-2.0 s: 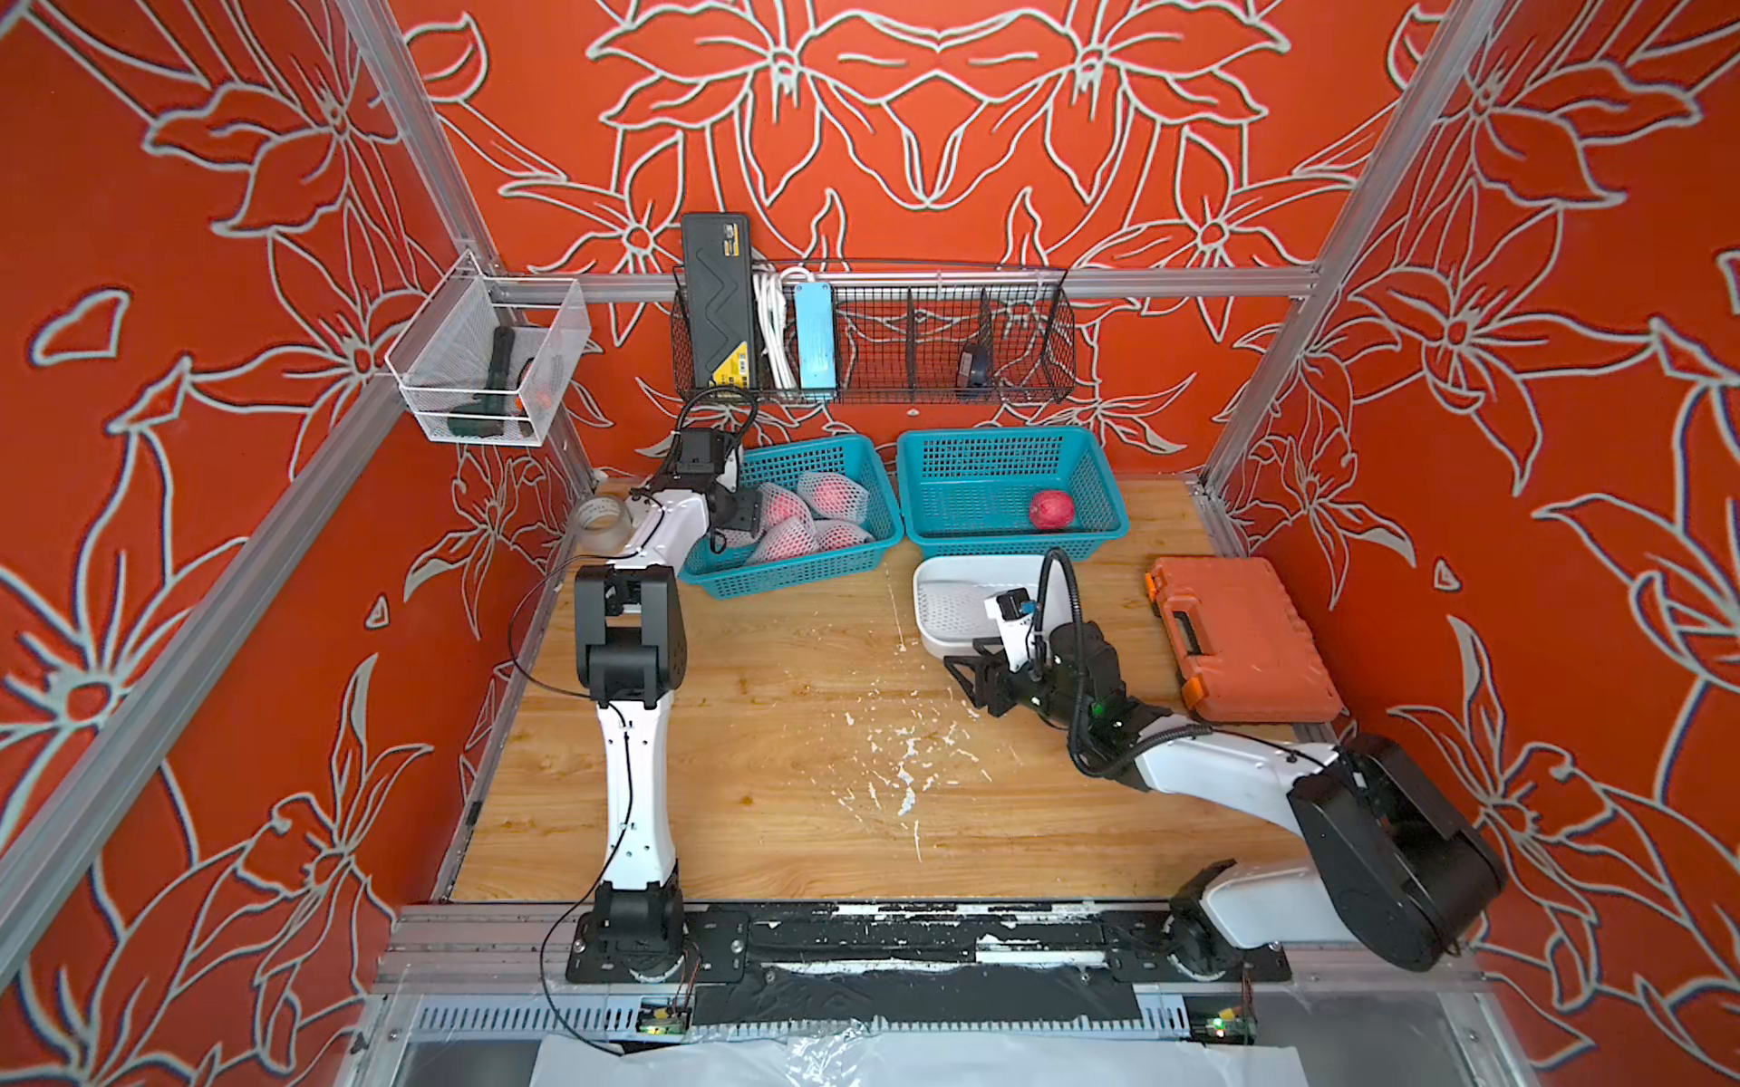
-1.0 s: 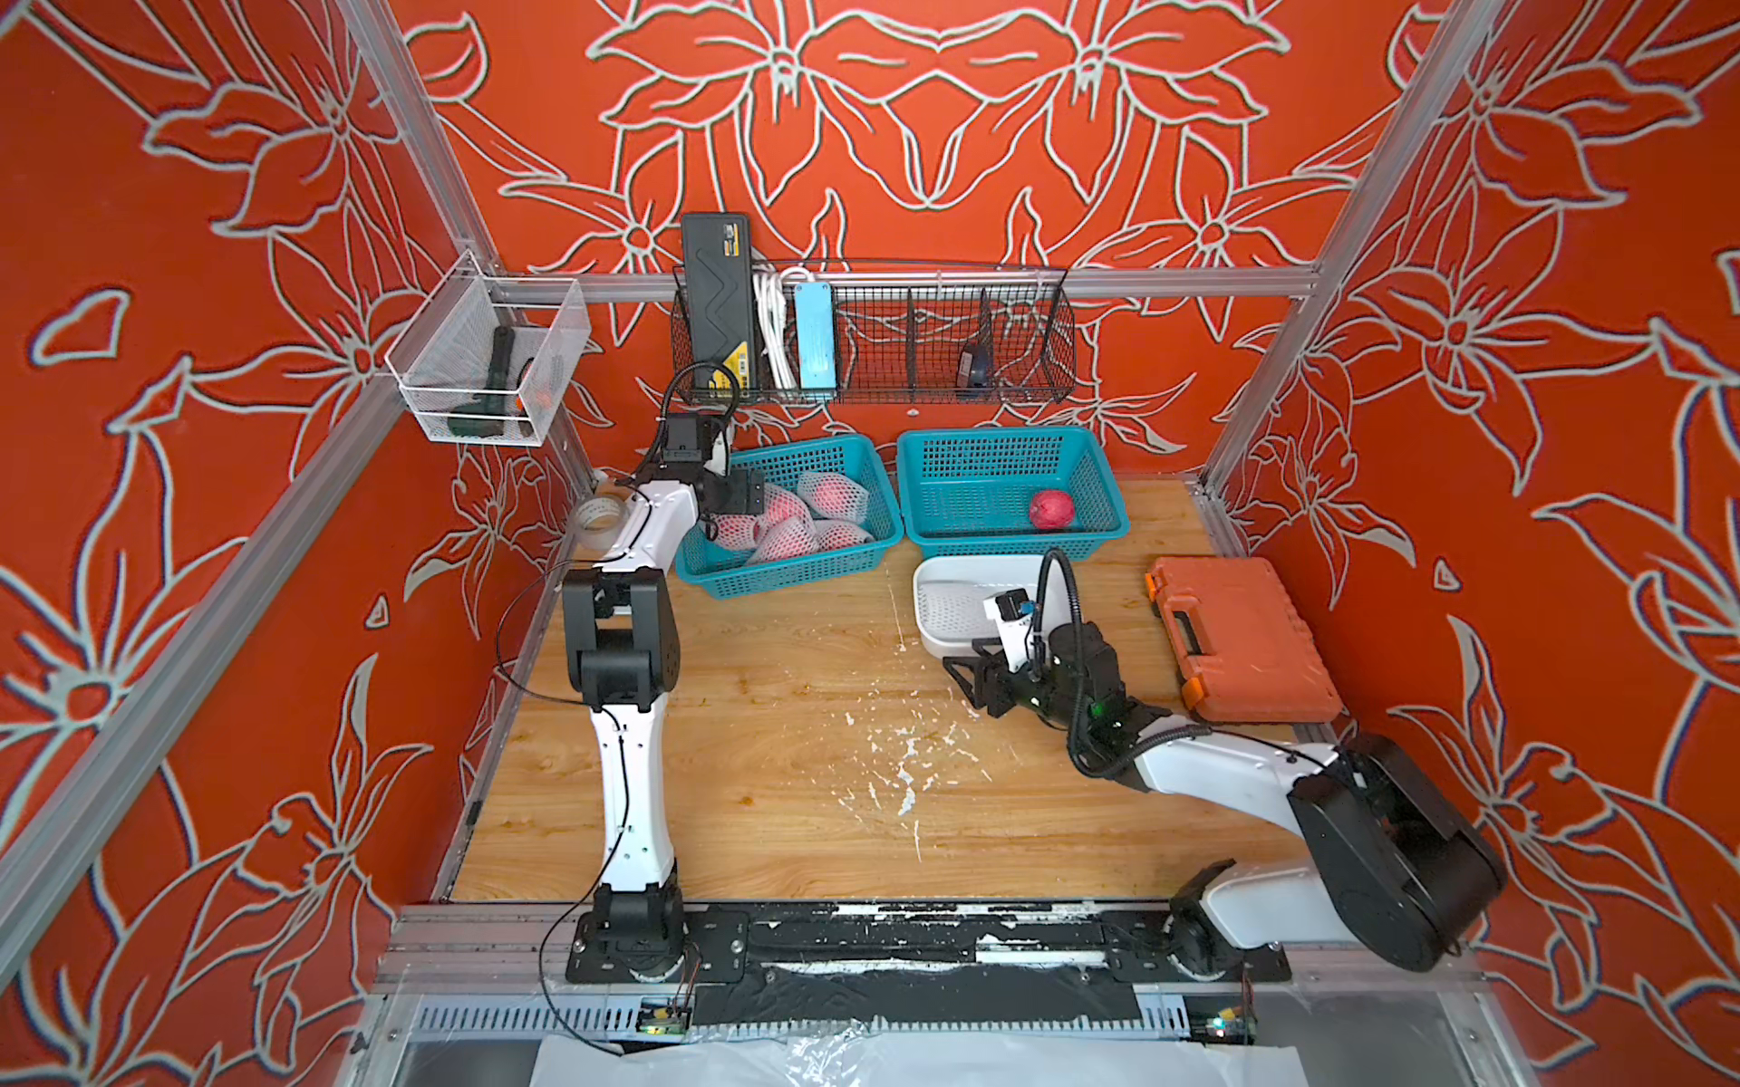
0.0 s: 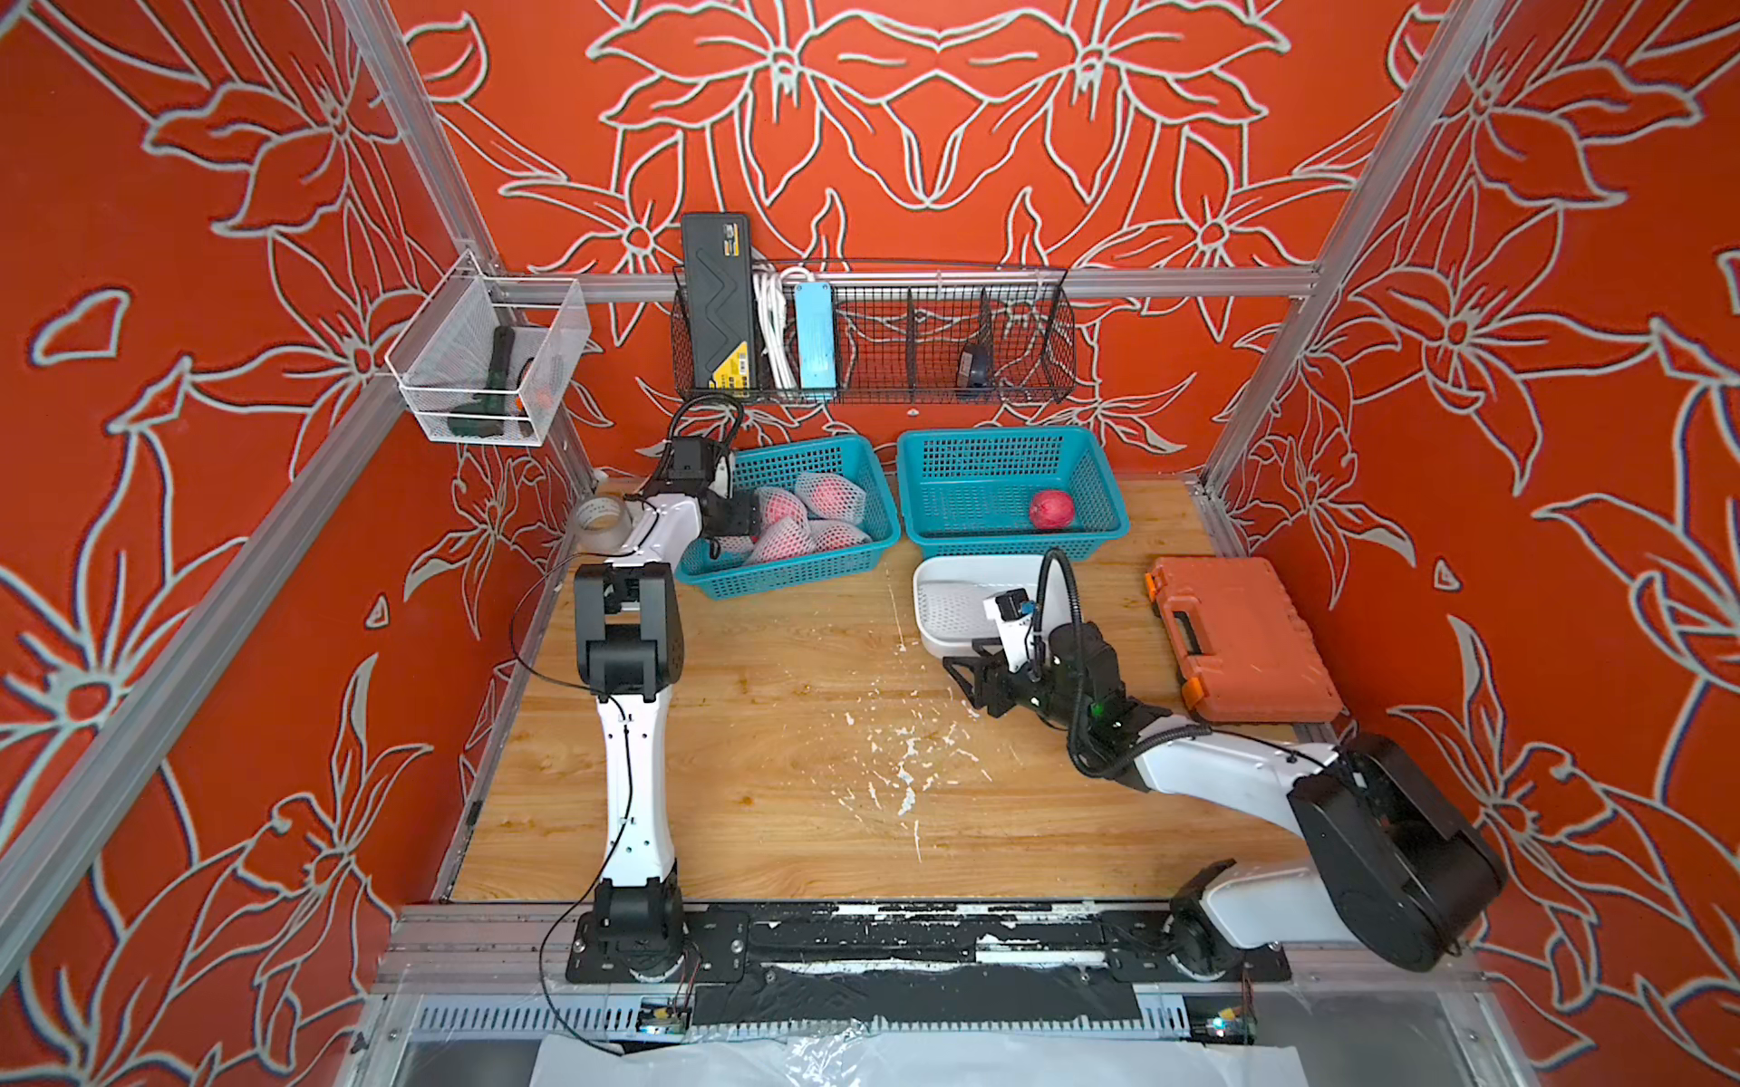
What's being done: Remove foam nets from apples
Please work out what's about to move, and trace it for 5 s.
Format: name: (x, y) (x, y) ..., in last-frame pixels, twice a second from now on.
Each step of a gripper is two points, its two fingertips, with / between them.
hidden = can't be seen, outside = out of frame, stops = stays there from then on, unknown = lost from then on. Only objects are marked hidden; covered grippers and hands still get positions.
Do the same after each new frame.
red apple: (734, 541) (734, 541) (731, 519) (729, 505) (812, 565) (871, 664) (897, 715) stops
white foam net: (734, 541) (734, 541) (731, 519) (729, 505) (812, 565) (871, 666) (897, 717) stops
left gripper: (715, 554)/(753, 533) (715, 554)/(753, 533) (707, 538)/(748, 511) (699, 535)/(748, 497) (803, 605)/(831, 563) (865, 713)/(890, 673) (888, 769)/(919, 732) (879, 762)/(911, 721) (842, 730)/(864, 676) (826, 727)/(845, 669) (826, 734)/(845, 677)
right gripper: (943, 660)/(973, 704) (943, 660)/(973, 704) (943, 660)/(973, 704) (946, 660)/(976, 704) (960, 650)/(988, 700) (972, 647)/(997, 700) (973, 649)/(998, 702) (960, 665)/(989, 716) (935, 699)/(974, 746) (910, 754)/(952, 796) (890, 763)/(923, 803)

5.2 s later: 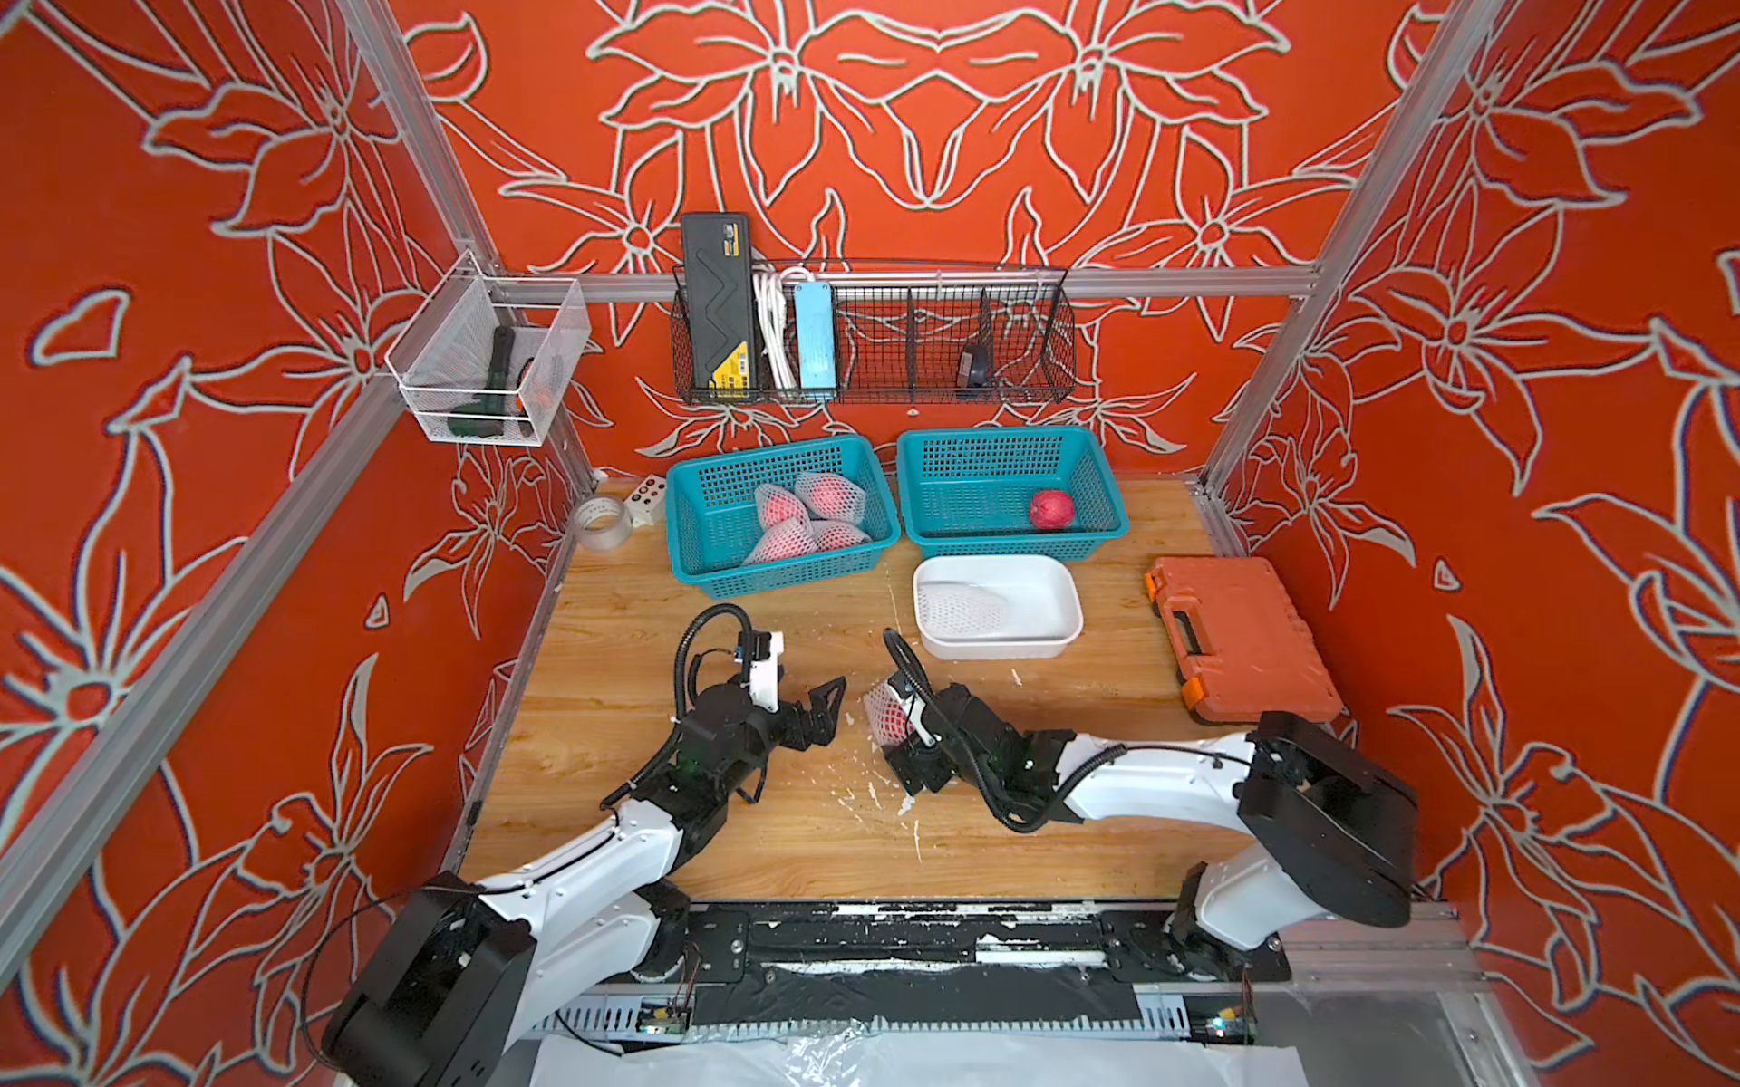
red apple: (895, 720) (900, 709) (895, 704) (895, 712) (893, 730) (892, 744) (891, 738) (883, 732) (872, 728) stops
white foam net: (895, 723) (900, 712) (897, 707) (897, 712) (894, 732) (892, 746) (891, 741) (884, 735) (876, 731) (867, 738) (862, 737)
right gripper: (884, 750)/(911, 791) (892, 731)/(916, 772) (897, 720)/(922, 764) (900, 712)/(927, 761) (910, 726)/(947, 773) (917, 747)/(961, 791) (907, 786)/(953, 823) (894, 771)/(936, 806) (900, 732)/(933, 777) (880, 705)/(903, 747) (864, 689)/(888, 730)

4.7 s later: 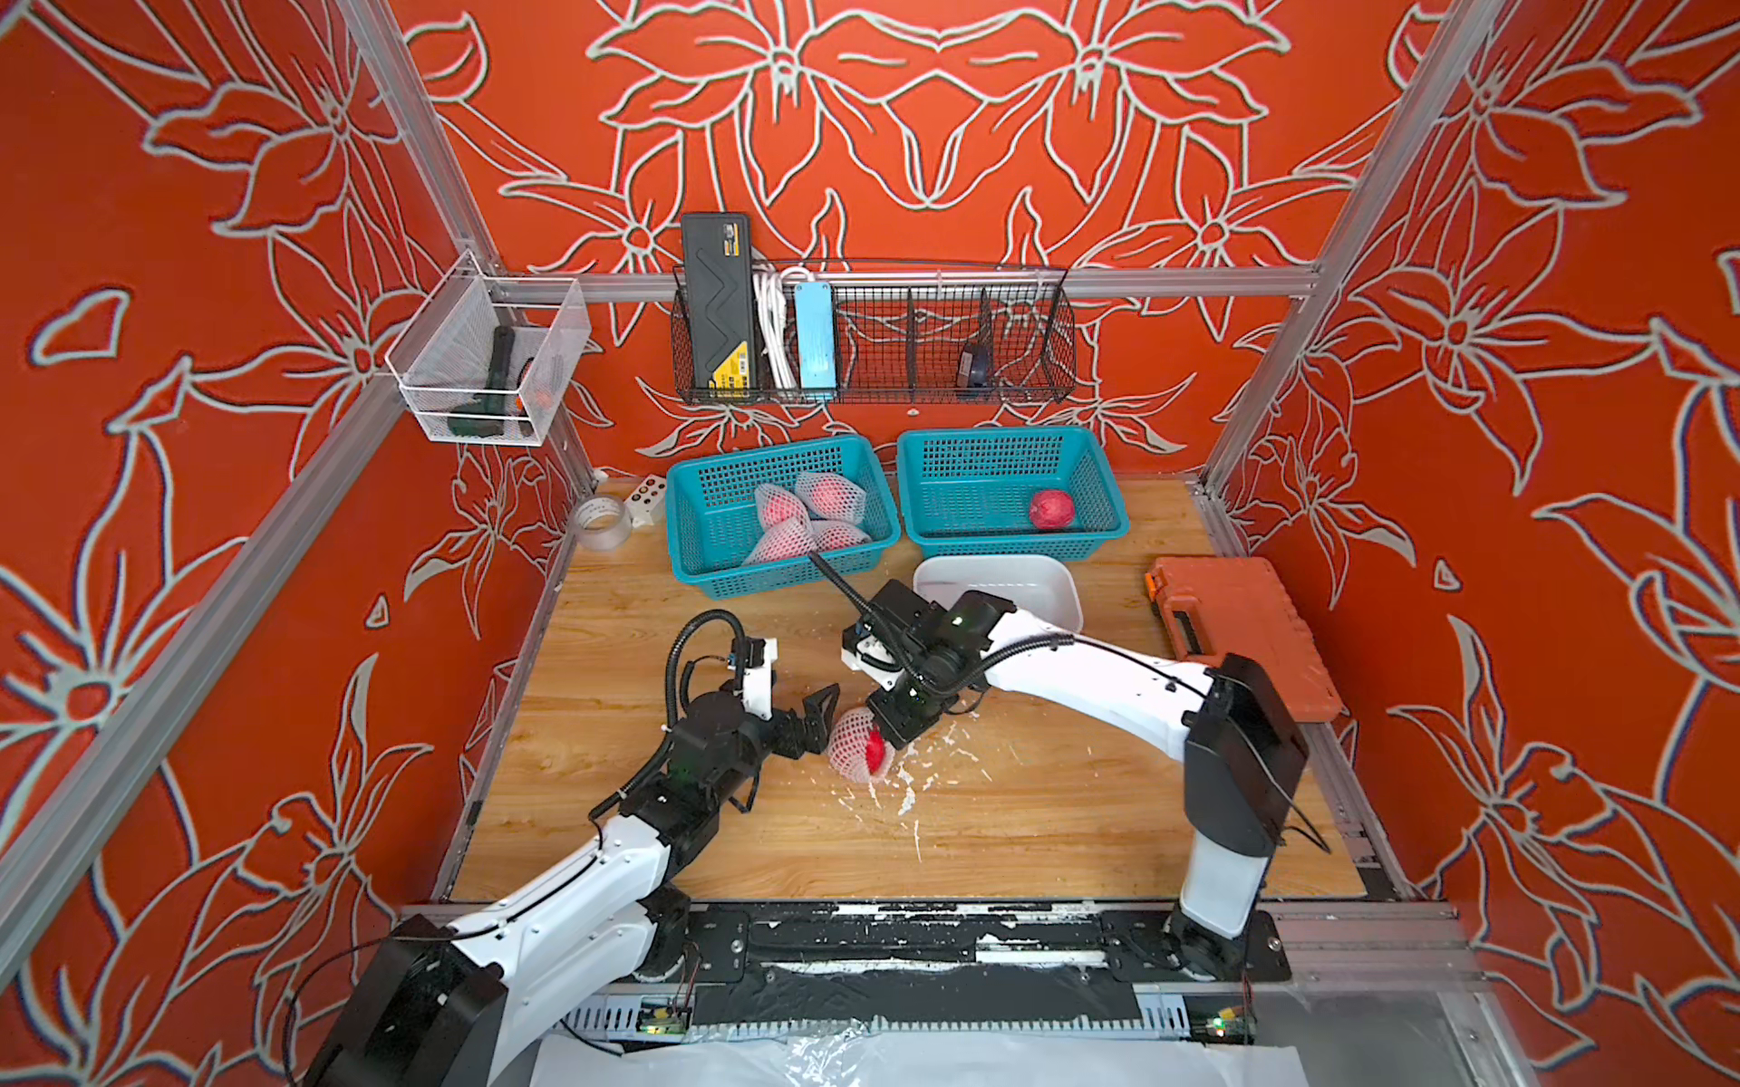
red apple: (859, 745) (865, 734) (865, 721) (865, 708) (865, 697) (868, 689) (883, 671) (901, 690) (919, 709) stops
white foam net: (859, 742) (865, 734) (865, 719) (865, 705) (865, 691) (866, 680) (883, 659) (900, 671) (916, 682) (990, 560) (995, 584)
right gripper: (870, 704)/(895, 745) (859, 679)/(884, 720) (859, 693)/(891, 731) (859, 707)/(899, 741) (859, 710)/(906, 745) (857, 672)/(907, 717) (872, 634)/(923, 688) (887, 640)/(932, 693) (903, 647)/(941, 698) (987, 543)/(998, 598) (971, 565)/(992, 603)

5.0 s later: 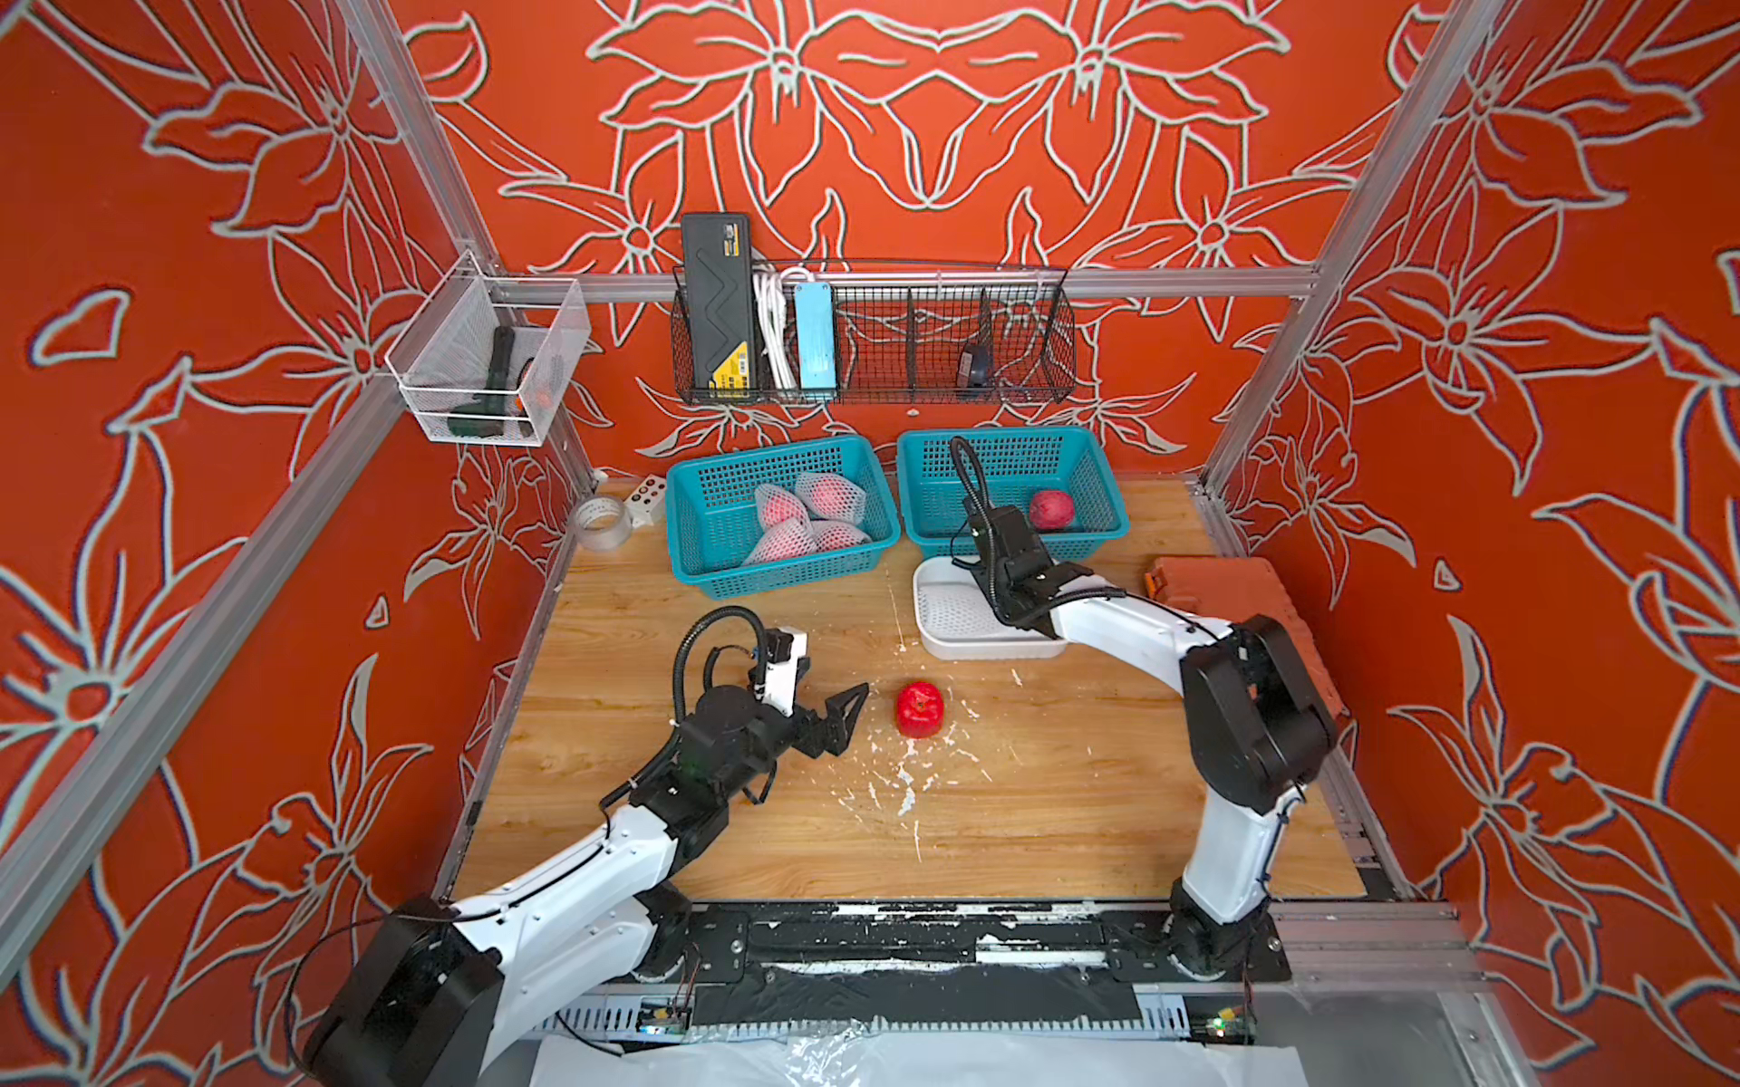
red apple: (919, 709) (919, 709) (919, 709) (916, 708) (913, 707) (908, 641) (1055, 508) (1061, 512) stops
left gripper: (840, 747)/(870, 685) (840, 747)/(867, 685) (840, 752)/(867, 689) (840, 765)/(868, 705) (840, 780)/(870, 723) (848, 745)/(878, 679) (897, 707)/(935, 647) (901, 722)/(937, 666) (901, 728)/(935, 674) (889, 715)/(919, 658) (843, 549)/(859, 500)
right gripper: (971, 565)/(992, 603) (946, 568)/(971, 609) (948, 588)/(977, 631) (923, 648)/(952, 685) (892, 717)/(919, 747) (897, 644)/(927, 679) (1049, 492)/(1063, 527) (1055, 494)/(1069, 527) (1056, 493)/(1074, 526) (1063, 457)/(1071, 486) (1044, 473)/(1055, 527)

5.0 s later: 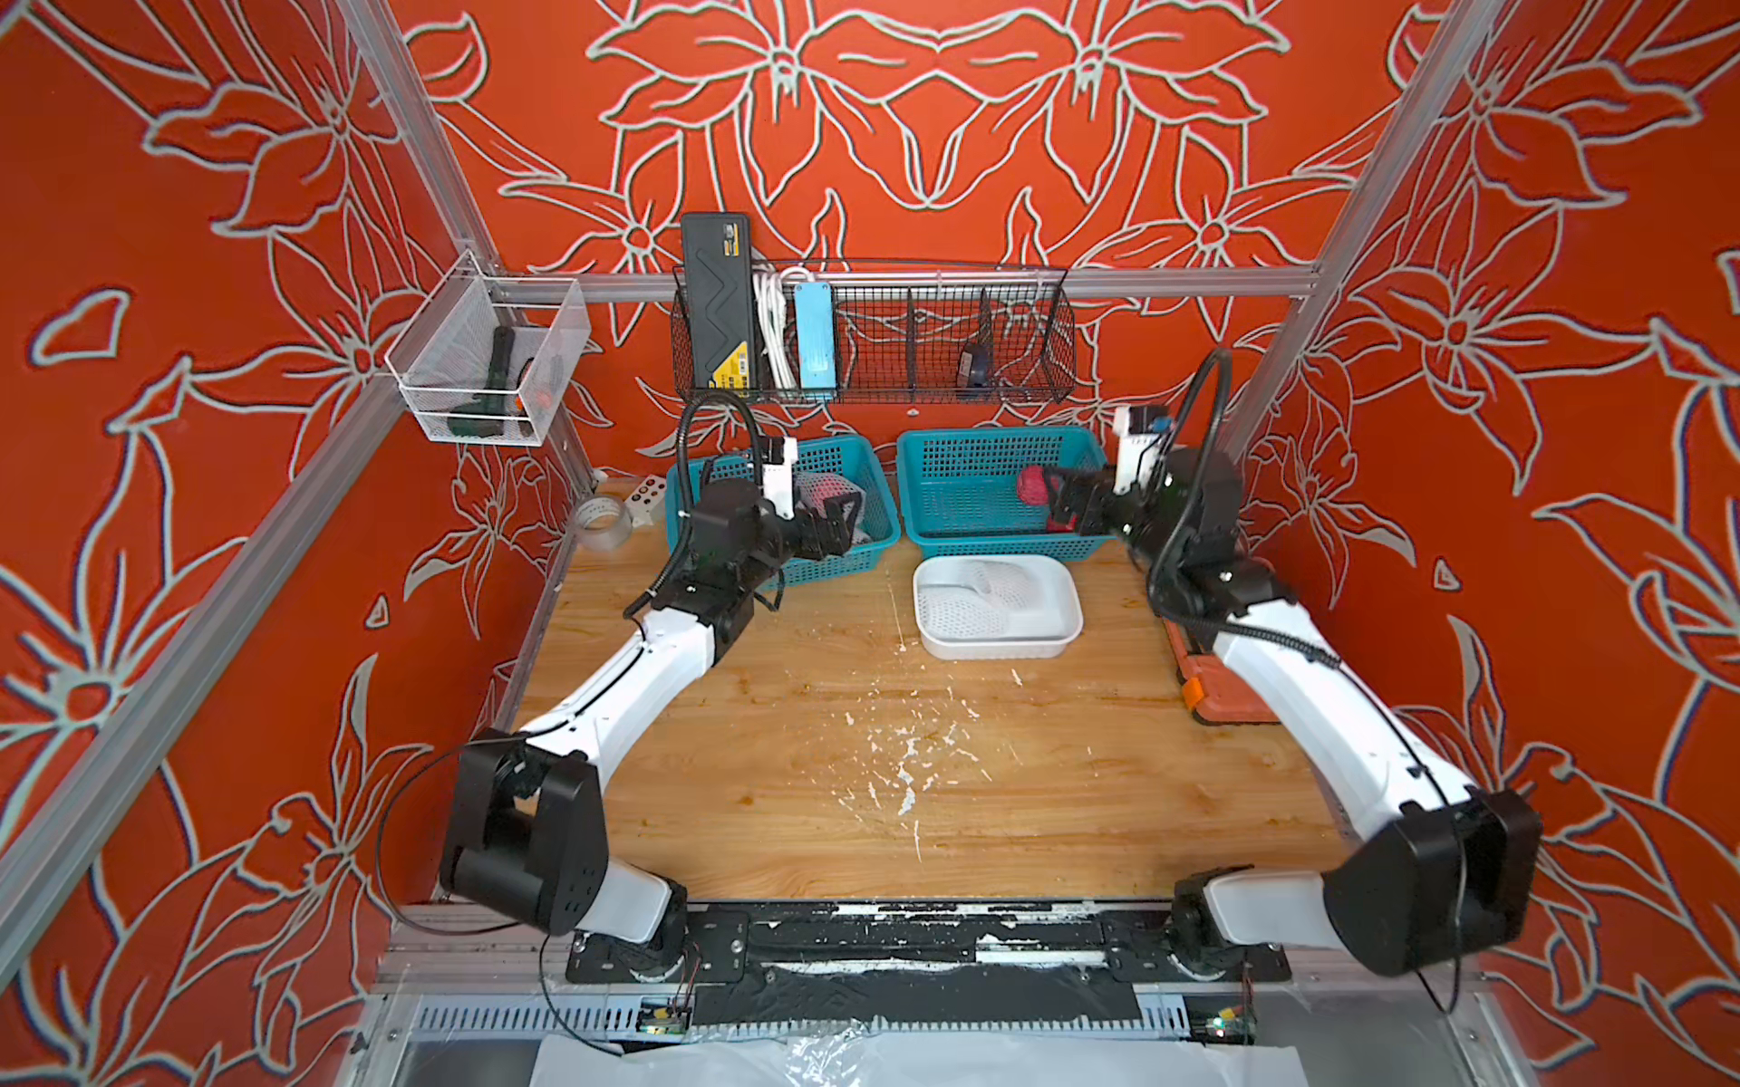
left gripper: (843, 549)/(859, 500) (816, 527)/(826, 489) (794, 535)/(813, 509) (787, 546)/(809, 525) (788, 558)/(813, 539) (788, 565)/(810, 546) (783, 573)/(808, 554) (780, 573)/(805, 552) (784, 558)/(812, 538) (794, 535)/(824, 511) (809, 549)/(839, 508)
right gripper: (1044, 473)/(1055, 527) (968, 622)/(995, 669) (937, 653)/(972, 700) (924, 666)/(962, 713) (924, 666)/(962, 714) (922, 669)/(960, 717) (922, 669)/(960, 717) (922, 666)/(960, 715) (927, 662)/(961, 711) (932, 655)/(962, 707) (936, 645)/(966, 697)

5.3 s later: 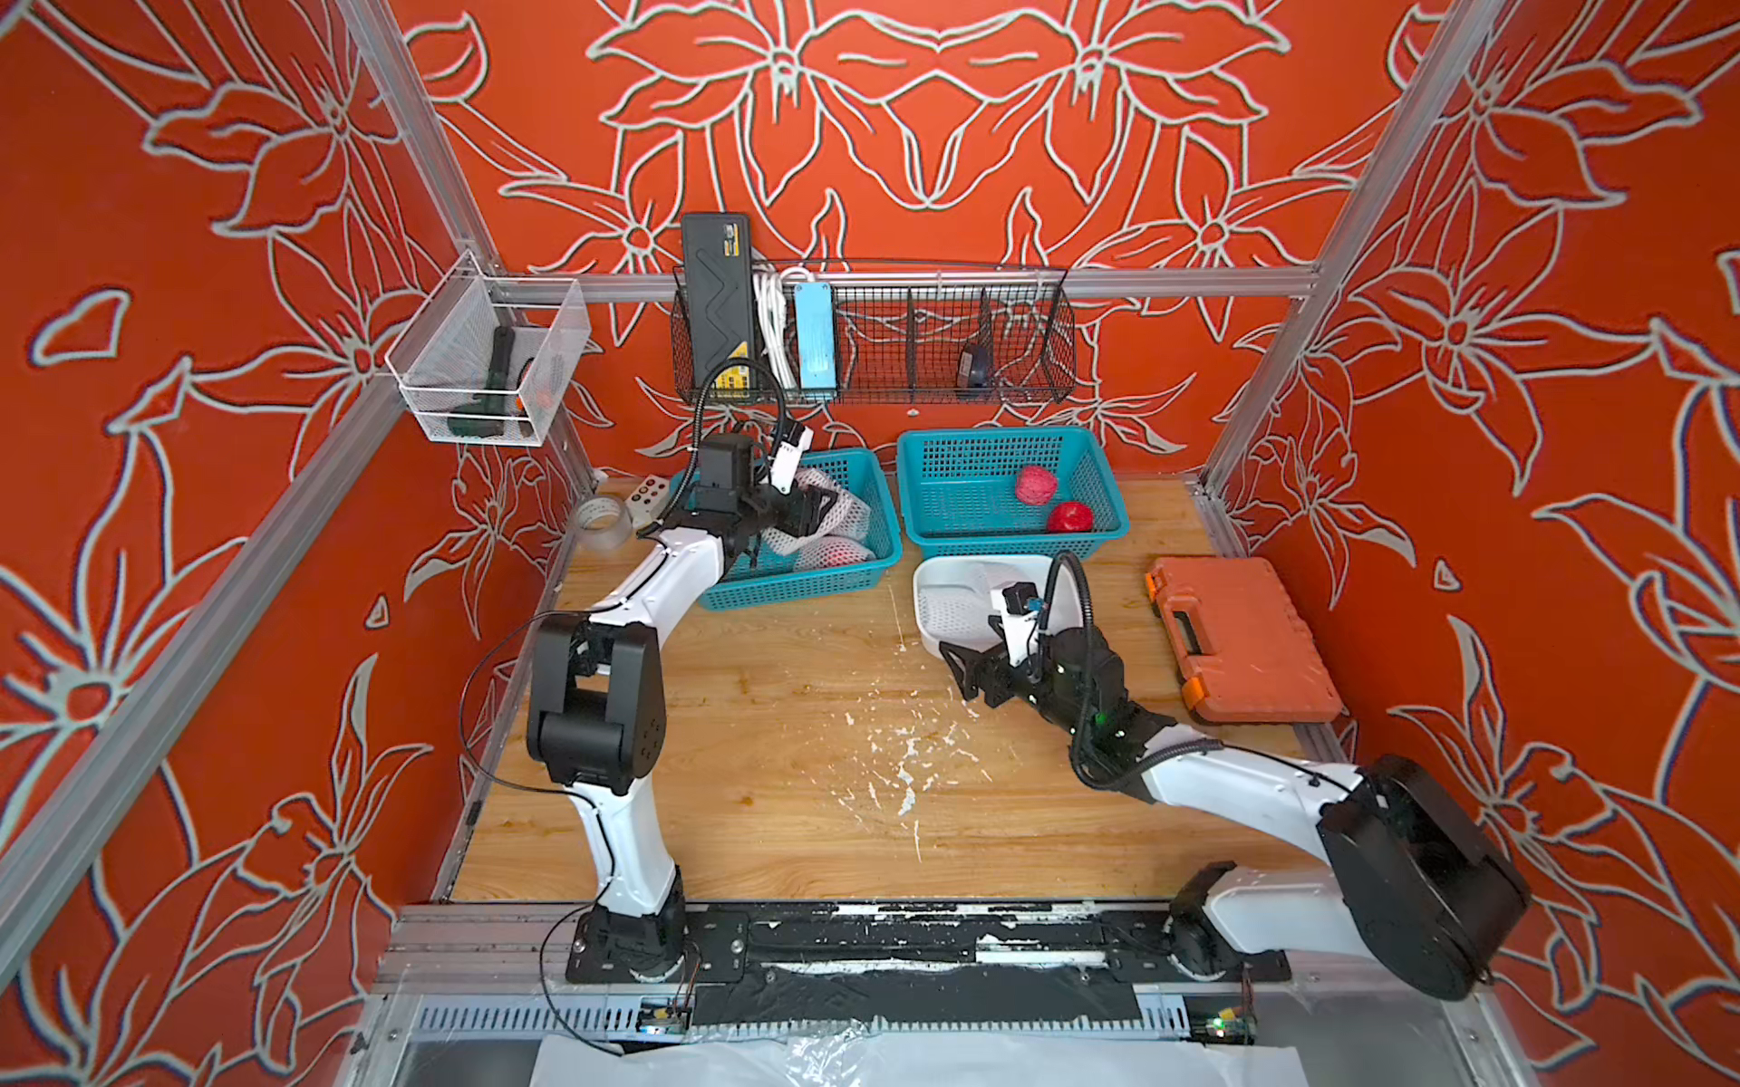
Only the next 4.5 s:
apple in foam net: (786, 524) hidden hidden hidden hidden (772, 522) (770, 524) (772, 518) (793, 508) (877, 637)
apple in foam net: (799, 516) (787, 537) (768, 557) (729, 565) (729, 565) (729, 565) (726, 565) (726, 565) hidden (723, 563)
left gripper: (810, 533)/(837, 492) (809, 543)/(833, 510) (805, 551)/(827, 523) (792, 549)/(814, 516) (784, 548)/(806, 516) (776, 546)/(798, 516) (770, 555)/(790, 525) (767, 551)/(786, 518) (789, 553)/(806, 514) (843, 654)/(865, 621)

